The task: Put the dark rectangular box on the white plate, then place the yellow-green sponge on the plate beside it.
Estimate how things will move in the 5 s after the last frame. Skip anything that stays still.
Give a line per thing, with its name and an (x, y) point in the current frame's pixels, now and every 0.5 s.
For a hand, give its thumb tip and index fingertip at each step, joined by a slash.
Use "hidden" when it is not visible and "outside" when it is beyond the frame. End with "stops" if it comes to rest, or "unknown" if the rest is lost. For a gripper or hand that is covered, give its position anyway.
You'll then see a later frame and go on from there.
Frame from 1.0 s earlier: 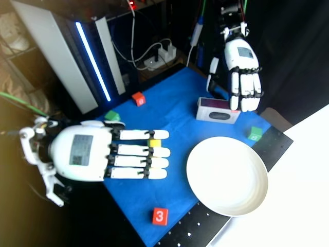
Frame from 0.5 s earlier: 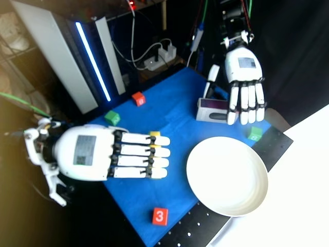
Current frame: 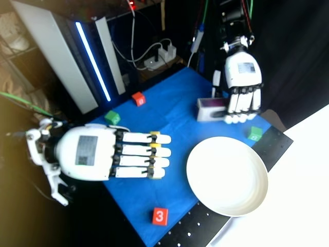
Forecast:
dark rectangular box: (218, 110) (216, 104) (231, 130) (257, 152) (245, 161) (240, 166) (235, 172) stops
left robot hand: (129, 134)/(171, 139) (131, 131)/(172, 138) (133, 132)/(174, 141) (138, 135)/(179, 141) (141, 130)/(183, 139) (141, 132)/(183, 139) (141, 133)/(183, 140) (137, 138)/(179, 144) (131, 144)/(175, 149) (139, 146)/(173, 151) (142, 150)/(169, 154)
right robot hand: (214, 103)/(228, 122) (213, 96)/(228, 109) (225, 116)/(250, 131) (246, 143)/(269, 158) (238, 150)/(257, 168) (227, 135)/(258, 156) (217, 120)/(260, 144) (204, 96)/(246, 111) (189, 69)/(227, 73) (189, 68)/(229, 66) (190, 69)/(232, 69)

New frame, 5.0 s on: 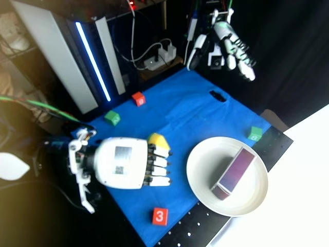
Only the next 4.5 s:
yellow-green sponge: (154, 155) (176, 150) (201, 148) (226, 153) stops
left robot hand: (142, 150)/(169, 154) (163, 144)/(195, 146) (185, 140)/(226, 145) (203, 131)/(249, 140) (187, 122)/(238, 131) (150, 112)/(192, 124) (105, 104)/(120, 116) (94, 104)/(98, 125) (70, 35)/(82, 26) (81, 39)/(109, 29)
right robot hand: (190, 69)/(232, 69) (188, 68)/(230, 67) (188, 69)/(230, 70) (189, 69)/(230, 72) (187, 67)/(229, 68) (185, 60)/(230, 58) (185, 48)/(233, 43) (196, 36)/(250, 17) outside (198, 1)/(231, 10)

